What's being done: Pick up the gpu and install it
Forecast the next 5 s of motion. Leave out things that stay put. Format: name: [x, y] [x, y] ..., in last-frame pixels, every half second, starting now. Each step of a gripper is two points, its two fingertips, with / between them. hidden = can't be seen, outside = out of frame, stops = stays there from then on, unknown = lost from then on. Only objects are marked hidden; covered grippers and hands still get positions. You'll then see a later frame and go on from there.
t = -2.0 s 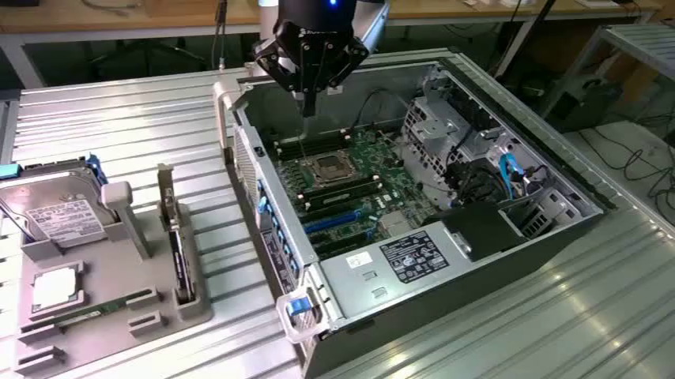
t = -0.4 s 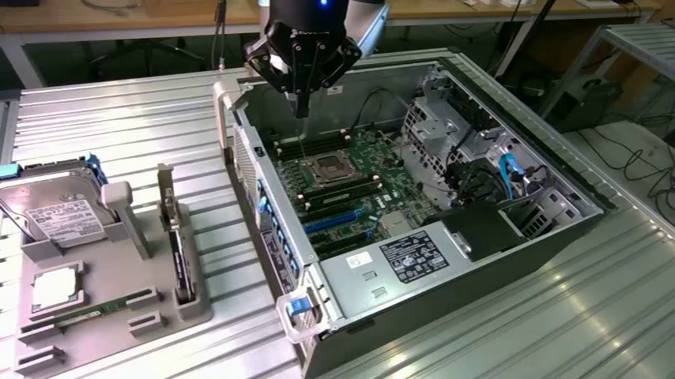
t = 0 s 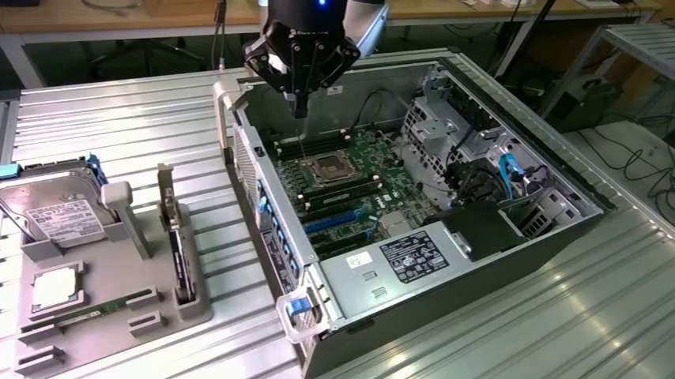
gripper: [300, 113]/[299, 113] [298, 113]/[298, 113] [296, 114]/[296, 114] [295, 114]/[294, 114] [293, 114]/[292, 114] [291, 114]/[291, 115] [290, 115]/[290, 115] [289, 115]/[289, 115] stops

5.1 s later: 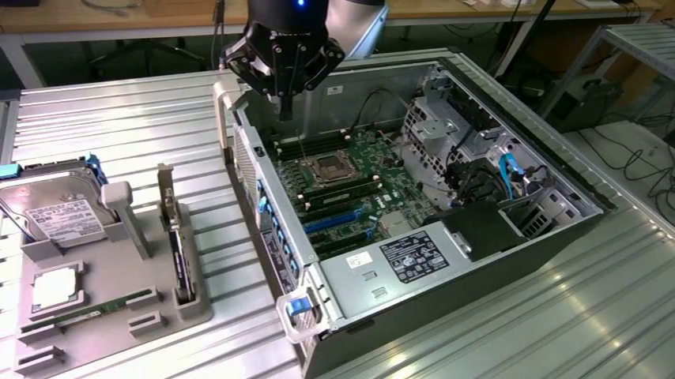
gripper: [285, 116]/[284, 116] [283, 116]/[283, 116] [282, 116]/[281, 116] [280, 117]/[280, 117] [279, 117]/[279, 117] [276, 117]/[276, 118] [270, 119]/[270, 119] [268, 119]/[267, 119] [265, 120]/[264, 120] [261, 121]/[261, 121] [259, 122]/[258, 122]

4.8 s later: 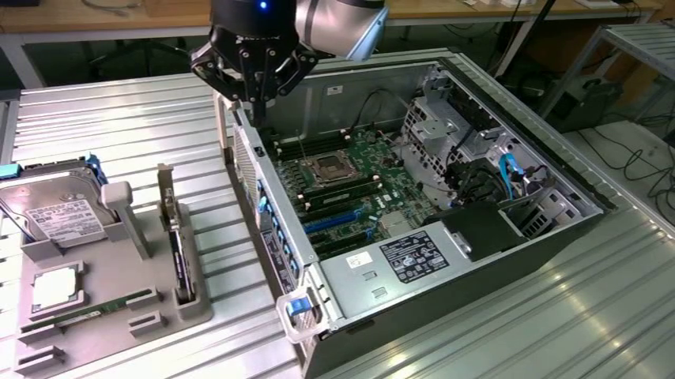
gripper: [260, 122]/[259, 122] [257, 122]/[257, 123] [255, 123]/[254, 123] [252, 124]/[251, 124] [249, 125]/[249, 125] [247, 126]/[246, 126] [244, 127]/[243, 127] [241, 127]/[241, 128] [239, 128]/[238, 128] [236, 129]/[235, 129] [233, 130]/[232, 130]

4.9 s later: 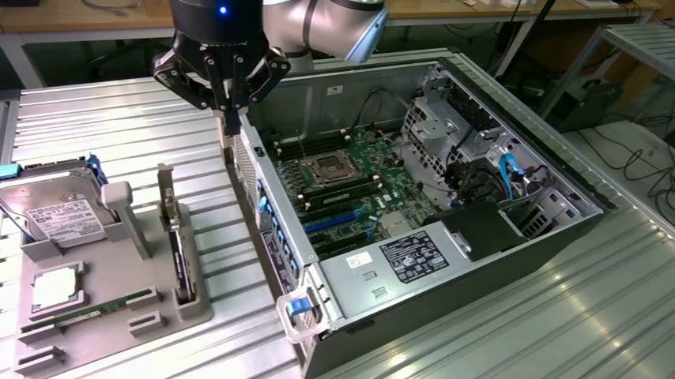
gripper: [233, 130]/[233, 130] [230, 131]/[230, 131] [227, 132]/[226, 132] [224, 133]/[224, 133] [221, 134]/[221, 134] [218, 135]/[218, 135] [216, 136]/[215, 136] [213, 137]/[212, 137] [210, 138]/[209, 138] [207, 139]/[207, 139] [204, 140]/[204, 140]

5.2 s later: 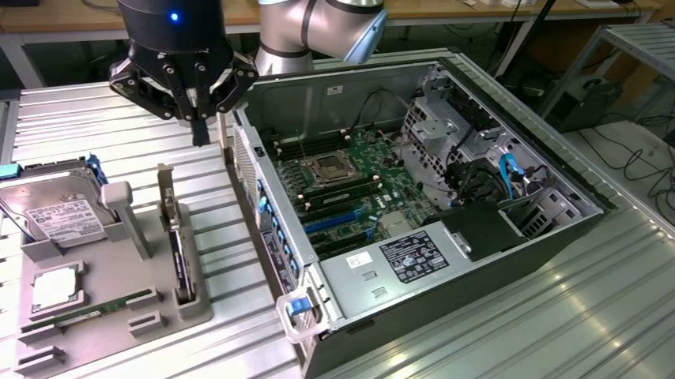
gripper: [203, 140]/[202, 140] [200, 141]/[199, 141] [197, 143]/[196, 143] [193, 144]/[192, 144] [190, 145]/[190, 145] [187, 147]/[187, 147] [184, 148]/[183, 148] [180, 150]/[179, 150] [176, 151]/[176, 151] [173, 152]/[172, 153] [168, 154]/[168, 154]

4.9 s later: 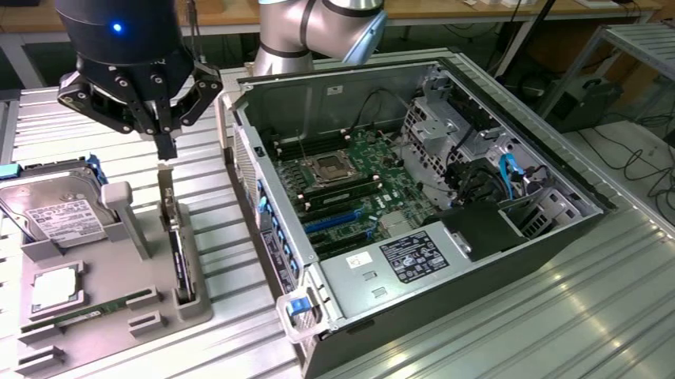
gripper: [169, 154]/[169, 154] [164, 155]/[163, 155] [156, 157]/[155, 157] [149, 158]/[148, 158] [148, 158]/[147, 159] [148, 158]/[147, 159] [148, 158]/[147, 159] [161, 156]/[133, 161] [169, 155]/[124, 162] [171, 158]/[124, 166] [172, 161]/[125, 169]

